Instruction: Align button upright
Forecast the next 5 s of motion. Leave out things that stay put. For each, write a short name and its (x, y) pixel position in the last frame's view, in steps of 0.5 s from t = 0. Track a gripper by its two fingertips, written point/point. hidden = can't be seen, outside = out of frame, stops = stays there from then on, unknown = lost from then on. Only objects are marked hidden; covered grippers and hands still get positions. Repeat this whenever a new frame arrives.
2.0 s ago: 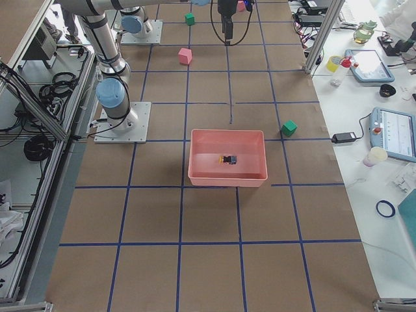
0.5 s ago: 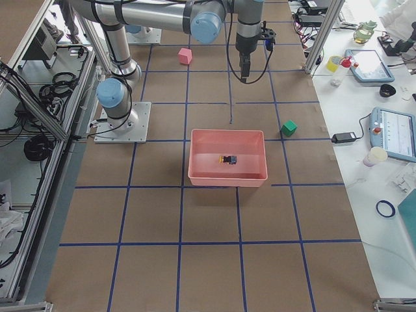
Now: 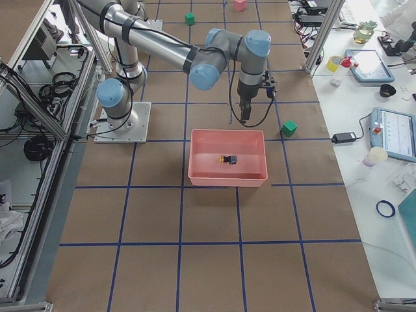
yellow-capped black push button: (228, 159) (228, 159) (228, 159) (228, 159) (228, 159) (228, 159) (228, 159) (229, 157) (231, 153) (233, 149) (235, 124)
robot's right gripper: (241, 110)/(242, 125) (237, 136)/(237, 153) (238, 145)/(238, 161) (236, 147)/(236, 163) (233, 147)/(233, 164) (232, 148)/(232, 164) (231, 148)/(231, 164) (230, 149)/(230, 164) (231, 154)/(231, 160) (236, 144)/(237, 151) (251, 108)/(254, 115)

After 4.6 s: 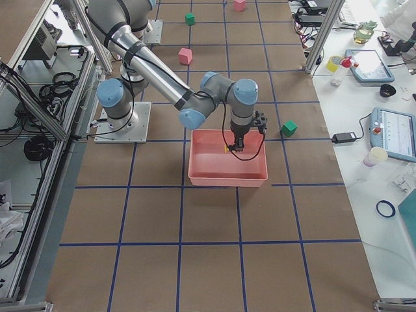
yellow-capped black push button: (233, 148) (235, 116) (237, 84) (237, 61) (233, 63) (230, 65) stops
robot's left gripper: outside outside outside outside outside outside outside outside outside outside (215, 1)/(218, 9)
robot's right gripper: (239, 137)/(240, 144) (252, 99)/(255, 105) (244, 69)/(245, 75) (236, 55)/(237, 60) (231, 58)/(232, 62) (230, 61)/(230, 66) (229, 62)/(230, 66) (229, 61)/(230, 66) (234, 52)/(236, 63) (241, 52)/(242, 64) (227, 43)/(227, 56)

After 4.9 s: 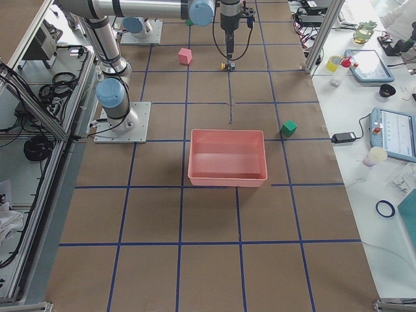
yellow-capped black push button: (228, 66) (228, 66) (228, 66) (228, 66) (228, 66) (229, 66) (235, 61) (240, 55) (245, 51) (241, 53) (236, 55)
robot's left gripper: outside/(218, 7) (216, 6)/(220, 13) (219, 21)/(222, 28) (220, 37)/(222, 45) (222, 52)/(223, 61) (223, 61)/(223, 70) (225, 65)/(225, 70) (235, 56)/(236, 60) (240, 52)/(242, 54) (236, 53)/(241, 53) (231, 55)/(237, 55)

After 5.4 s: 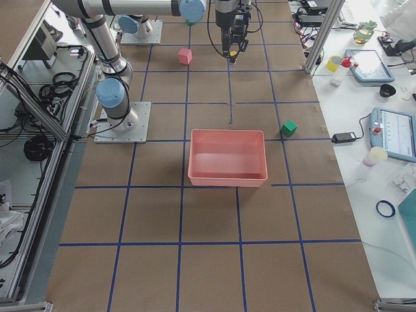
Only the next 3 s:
yellow-capped black push button: (233, 58) (232, 61) (231, 64) stops
robot's left gripper: (229, 57)/(236, 58) (226, 63)/(233, 64) (225, 59)/(237, 61) (232, 34)/(248, 35) (229, 0)/(244, 1) outside outside

